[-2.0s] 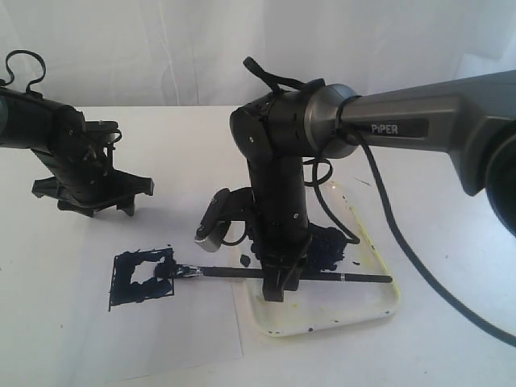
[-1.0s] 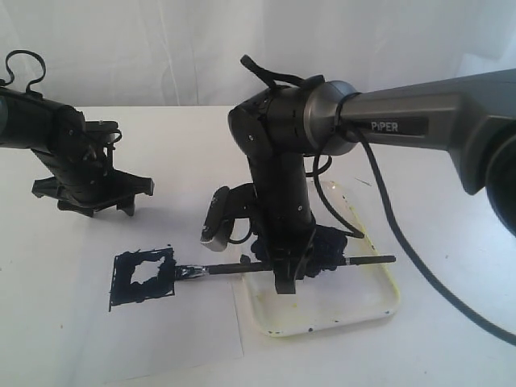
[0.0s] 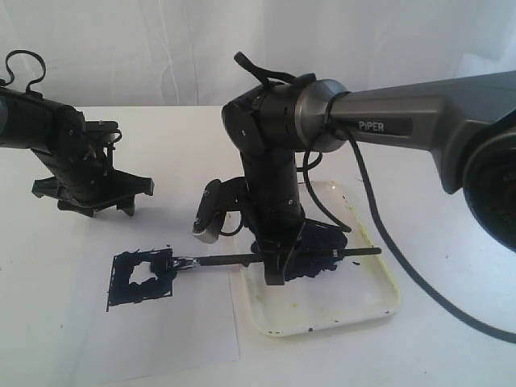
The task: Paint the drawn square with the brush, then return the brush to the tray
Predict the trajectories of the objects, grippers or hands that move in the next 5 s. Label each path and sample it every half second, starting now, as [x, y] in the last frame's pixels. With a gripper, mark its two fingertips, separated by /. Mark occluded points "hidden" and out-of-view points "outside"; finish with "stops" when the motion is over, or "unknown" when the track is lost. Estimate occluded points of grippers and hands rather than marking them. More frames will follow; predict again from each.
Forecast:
black paintbrush: [265, 258] [254, 243] [251, 255] [255, 258] [252, 262] [257, 259] [253, 260] [250, 261] [248, 261] [242, 256] [233, 248]
robot's right gripper: [286, 267]/[286, 259] [272, 251]/[273, 243] [273, 266]/[274, 258] [275, 272]/[276, 264] [262, 277]/[263, 268] [281, 269]/[282, 261] [264, 284]/[263, 276] [277, 267]/[278, 259] [264, 280]/[263, 272] [277, 256]/[277, 247] [260, 249]/[258, 240]

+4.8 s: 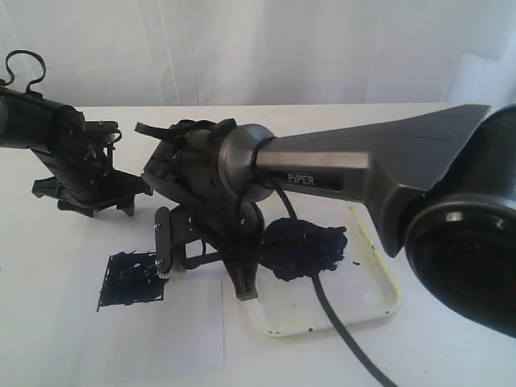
black paintbrush: [236, 252] [227, 240] [223, 237] [225, 241] [227, 244] [233, 242] [236, 239] [226, 245] [223, 243] [236, 237] [245, 234]
white paper with drawn square: [141, 286] [141, 286] [141, 286] [141, 286] [141, 286] [140, 286] [139, 286] [134, 286] [134, 286] [148, 282] [155, 280]
robot's right gripper: [262, 256]/[260, 247] [252, 238]/[250, 229] [254, 232]/[251, 223] [254, 224]/[252, 215] [260, 234]/[258, 225] [260, 230]/[258, 221] [269, 222]/[267, 213] [260, 240]/[258, 231] [253, 244]/[251, 234] [272, 234]/[270, 225] [277, 228]/[275, 219]

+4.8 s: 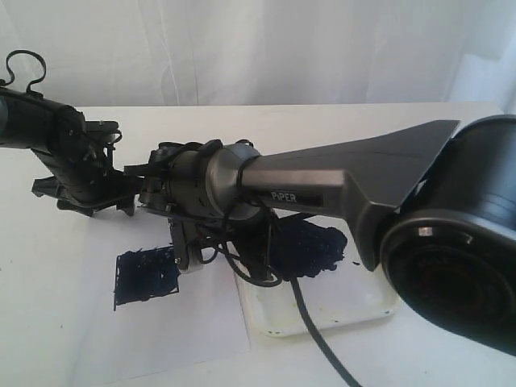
black paintbrush: [244, 234] [248, 234] [252, 234] [254, 234] [251, 235] [241, 248] [231, 246] [233, 235] [294, 222] [371, 214] [409, 234]
white paper with drawn square: [156, 281] [153, 279] [152, 278] [152, 277] [149, 279] [134, 283] [125, 284] stops
robot's left gripper: [89, 210]/[130, 209] [85, 207]/[126, 210] [80, 204]/[122, 209] [80, 203]/[121, 209] [80, 203]/[122, 208] [80, 203]/[122, 208] [80, 203]/[122, 208] [82, 202]/[123, 207] [78, 199]/[120, 205] [76, 187]/[118, 193] [75, 187]/[116, 194]
robot's right gripper: [277, 231]/[275, 222] [276, 228]/[274, 219] [291, 229]/[288, 220] [285, 220]/[283, 211] [286, 225]/[284, 217] [274, 237]/[271, 228] [262, 240]/[259, 231] [255, 226]/[253, 216] [302, 230]/[301, 221] [390, 229]/[391, 221] [427, 248]/[427, 240]

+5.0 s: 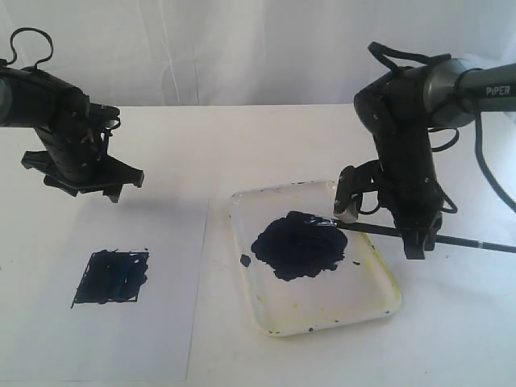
black paintbrush: [409, 234] [411, 246] [412, 256] stops
robot's left gripper: [75, 187]/[116, 194] [74, 187]/[116, 194] [74, 187]/[116, 194] [69, 182]/[110, 189] [29, 180]/[33, 180] [10, 224]/[13, 224] outside outside outside outside outside
robot's right gripper: [427, 248]/[427, 240] [438, 260]/[437, 251] [435, 272]/[439, 241] [430, 248]/[438, 216] [401, 244]/[403, 241] [420, 238]/[420, 238] [481, 243]/[481, 243] outside outside outside outside

